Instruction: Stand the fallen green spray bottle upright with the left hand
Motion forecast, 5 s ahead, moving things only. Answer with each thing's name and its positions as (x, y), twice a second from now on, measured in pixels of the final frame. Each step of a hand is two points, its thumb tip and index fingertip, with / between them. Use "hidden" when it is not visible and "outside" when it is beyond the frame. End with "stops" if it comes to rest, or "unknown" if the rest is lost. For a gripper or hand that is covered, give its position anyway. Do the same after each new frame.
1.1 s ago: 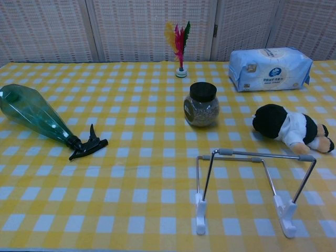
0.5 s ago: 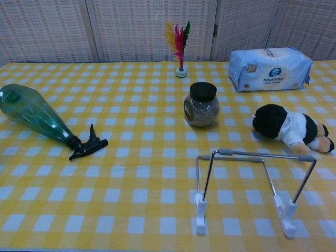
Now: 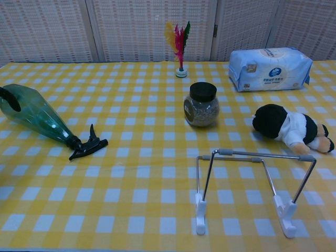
green spray bottle: (45, 119) (45, 119) (45, 119) (46, 118) (51, 109) (51, 82) (40, 87) (36, 91) (38, 89) (41, 86) (44, 84)
left robot hand: (0, 142)/(19, 110) (38, 144)/(64, 116) (51, 146)/(72, 125) (60, 145)/(73, 130) (57, 122)/(68, 110) (18, 58)/(29, 45) (4, 51)/(16, 42) (6, 56)/(18, 48) (8, 57)/(19, 44) (10, 57)/(20, 38) outside

